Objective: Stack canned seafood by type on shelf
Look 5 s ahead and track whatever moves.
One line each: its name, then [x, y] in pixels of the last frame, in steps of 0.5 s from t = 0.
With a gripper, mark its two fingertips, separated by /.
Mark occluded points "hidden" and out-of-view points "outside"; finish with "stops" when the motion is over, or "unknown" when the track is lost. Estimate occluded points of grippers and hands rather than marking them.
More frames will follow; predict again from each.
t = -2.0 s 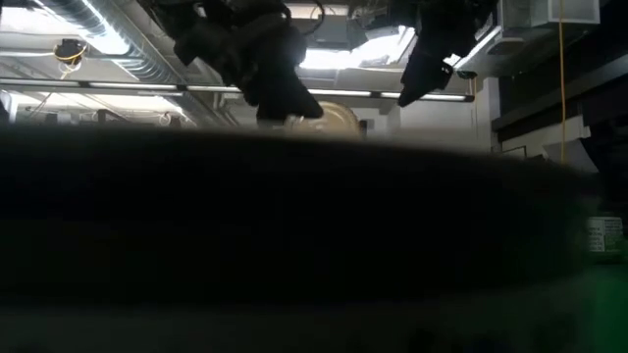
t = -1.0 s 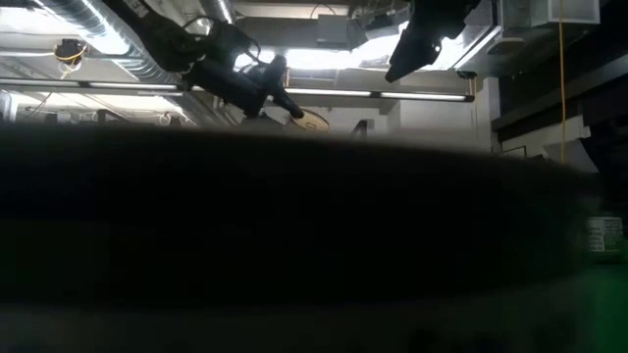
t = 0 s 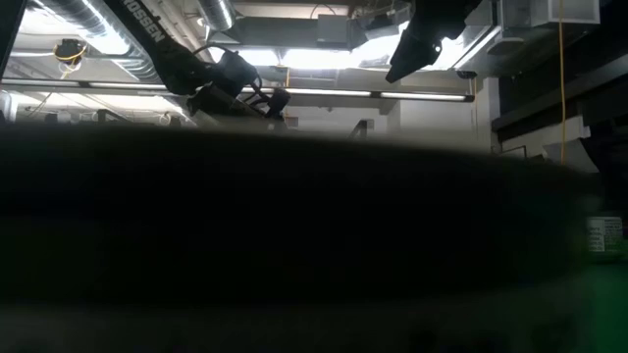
robot's left gripper: [290, 161]/[301, 147] [287, 166]/[298, 151] [285, 167]/[297, 153] [283, 168]/[295, 154] [282, 168]/[294, 155] [276, 175]/[295, 156] [278, 143]/[293, 124] [254, 100]/[255, 86] [200, 139]/[190, 134] [179, 169]/[165, 169] [179, 180]/[163, 181]
robot's right gripper: [392, 65]/[387, 82] [392, 65]/[387, 82] [393, 66]/[388, 82] [393, 66]/[388, 83] [394, 65]/[389, 82] [394, 65]/[389, 82] [398, 68]/[392, 85] [399, 69]/[393, 85] [399, 69]/[392, 85] [398, 69]/[392, 85] [408, 71]/[398, 85]

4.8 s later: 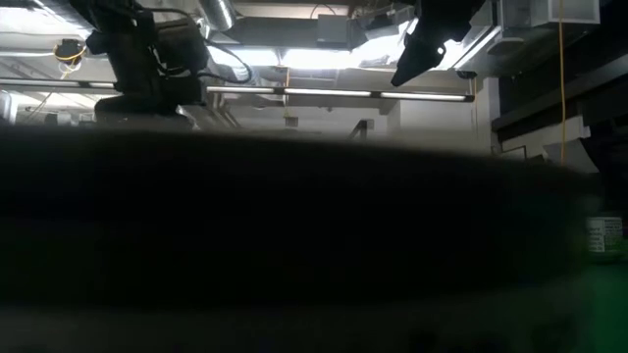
robot's left gripper: [183, 174]/[169, 175] [179, 180]/[164, 182] [178, 180]/[172, 180] [215, 145]/[215, 143] [228, 134]/[236, 127] [237, 155]/[247, 146] [233, 168]/[243, 159] [235, 164]/[245, 156] [229, 169]/[239, 161] [227, 171]/[240, 161] [222, 174]/[240, 161]
robot's right gripper: [399, 69]/[392, 85] [440, 85]/[424, 96] [425, 135]/[413, 141] [410, 138]/[402, 146] stops

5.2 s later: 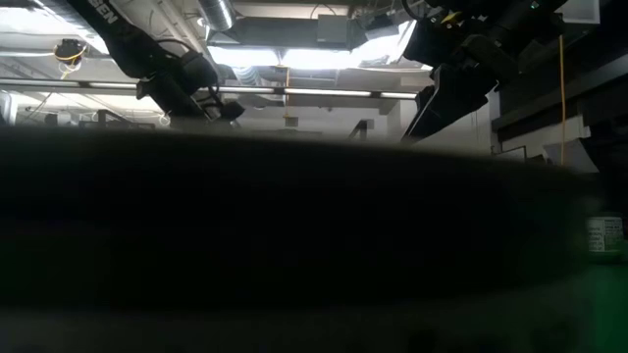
robot's left gripper: [224, 172]/[241, 159] [240, 149]/[252, 136] [278, 91]/[283, 75] [315, 62]/[308, 53] [364, 128]/[356, 128] [357, 192]/[340, 202] [349, 197]/[336, 206] [349, 217]/[342, 223] [357, 209]/[357, 209] [363, 204]/[363, 204] [374, 194]/[374, 194]
robot's right gripper: [410, 138]/[401, 145] [410, 138]/[401, 145] [410, 138]/[401, 145] [410, 138]/[401, 145] [410, 138]/[401, 145] [410, 138]/[401, 145] [410, 138]/[401, 145] [410, 138]/[401, 145] [418, 153]/[404, 159] [419, 165]/[405, 154] [418, 190]/[403, 174]

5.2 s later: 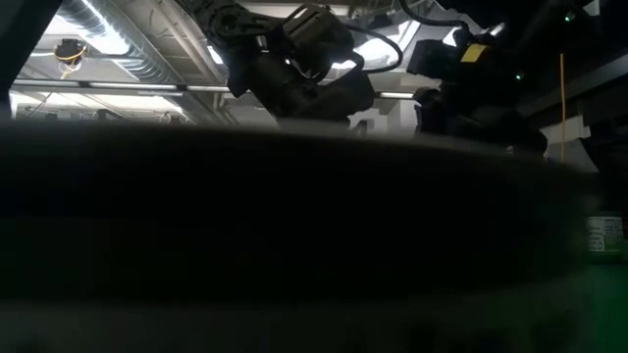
robot's left gripper: [374, 193]/[374, 193] [385, 181]/[385, 181] [394, 169]/[394, 169] [396, 165]/[396, 165] [397, 163]/[398, 160] [400, 167]/[397, 167] [385, 179]/[377, 193] [382, 183]/[378, 191] [347, 147]/[342, 154] [251, 132]/[245, 140] [201, 165]/[195, 174]
robot's right gripper: [416, 188]/[401, 171] [415, 187]/[401, 170] [414, 208]/[401, 185] [408, 206]/[398, 189] [407, 204]/[399, 193] [405, 203]/[401, 194] [402, 200]/[400, 194] [402, 200]/[400, 193] [392, 163]/[388, 153] [412, 101]/[406, 98] [417, 102]/[410, 99]

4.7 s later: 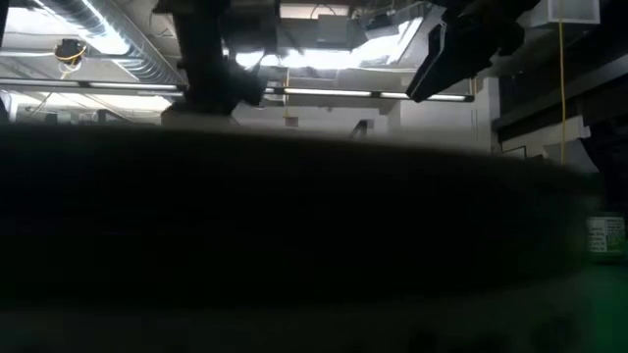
robot's left gripper: [223, 145]/[217, 154] [197, 172]/[192, 182] [202, 175]/[198, 185] [201, 176]/[197, 186] [204, 175]/[197, 191] [214, 177]/[206, 193] [218, 161]/[211, 177] [183, 149]/[175, 162] [136, 160]/[132, 167] [101, 196]/[95, 208] [108, 208]/[102, 219]
robot's right gripper: [414, 100]/[408, 97] [416, 102]/[409, 98] [415, 101]/[409, 98] [415, 101]/[409, 98] [416, 101]/[409, 98] [417, 101]/[409, 99] [418, 102]/[410, 99] [419, 101]/[410, 100] [426, 98]/[412, 102] [418, 103]/[404, 107] [403, 112]/[391, 113]

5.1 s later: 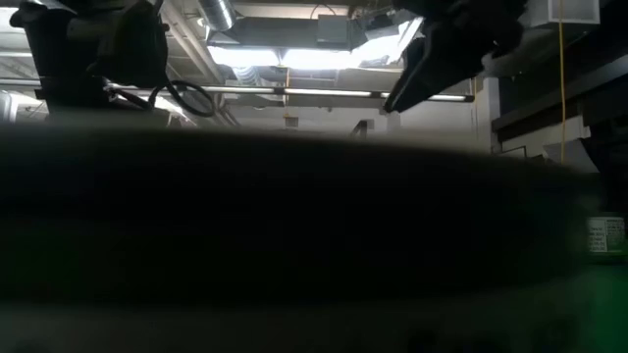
robot's left gripper: [109, 209]/[104, 218] [134, 211]/[134, 212] [159, 210]/[159, 210] [192, 196]/[192, 196] [219, 180]/[219, 180] [243, 165]/[243, 165] [258, 146]/[258, 146] [261, 136]/[261, 136] [262, 137]/[262, 137] [267, 143]/[263, 137] [269, 142]/[259, 141]
robot's right gripper: [397, 109]/[386, 112] [369, 123]/[357, 117] [345, 155]/[332, 137] [332, 176]/[319, 153] [309, 166]/[304, 146] [280, 173]/[275, 147] [278, 174]/[274, 148] [276, 173]/[270, 149] [275, 167]/[273, 156] [276, 169]/[278, 164] [274, 164]/[280, 162]

